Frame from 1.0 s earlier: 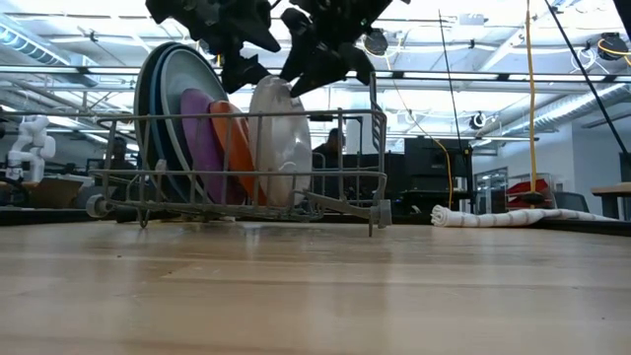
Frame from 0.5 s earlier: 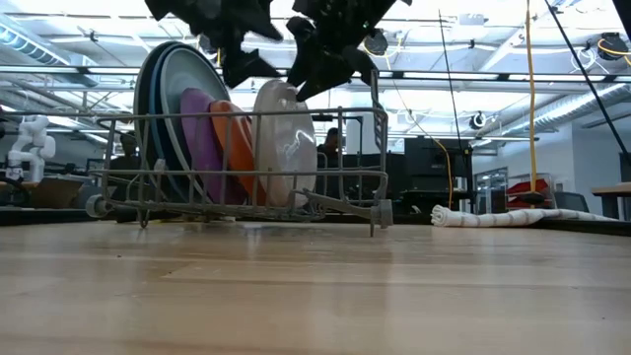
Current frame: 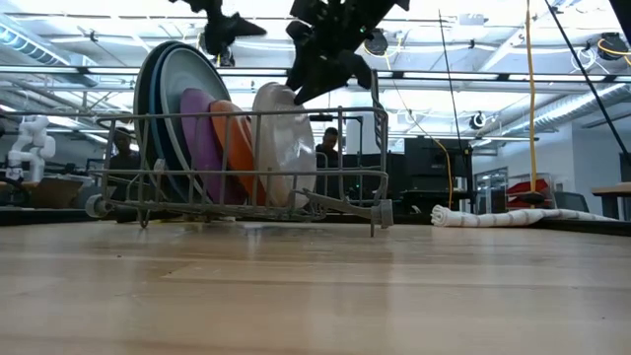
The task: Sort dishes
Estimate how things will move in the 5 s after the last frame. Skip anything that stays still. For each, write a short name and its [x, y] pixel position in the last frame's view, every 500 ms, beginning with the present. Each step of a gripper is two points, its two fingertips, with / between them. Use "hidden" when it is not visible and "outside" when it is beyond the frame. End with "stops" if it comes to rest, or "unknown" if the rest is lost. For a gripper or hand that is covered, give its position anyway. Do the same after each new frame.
white plate: [284, 146] [283, 149] [282, 151] [281, 154] [274, 153] stops
robot's left gripper: [267, 34]/outside outside outside outside outside outside outside outside outside outside [141, 1]/[140, 0]
robot's right gripper: [302, 120]/[291, 111] [300, 121]/[291, 111] [298, 119]/[286, 104] [282, 107]/[274, 87] [256, 123]/[250, 104] [278, 78]/[271, 64] [336, 84]/[321, 86] [341, 14]/[335, 17] outside outside [515, 66]/[515, 66]

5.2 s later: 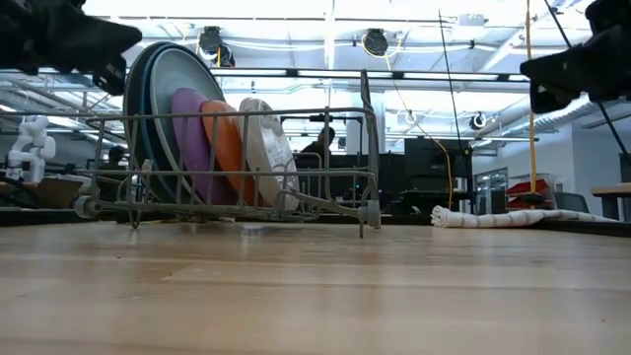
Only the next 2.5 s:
robot's left gripper: [141, 32]/[141, 32] [150, 67]/[150, 67] stops
robot's right gripper: [516, 78]/[516, 78] [507, 96]/[506, 96] stops

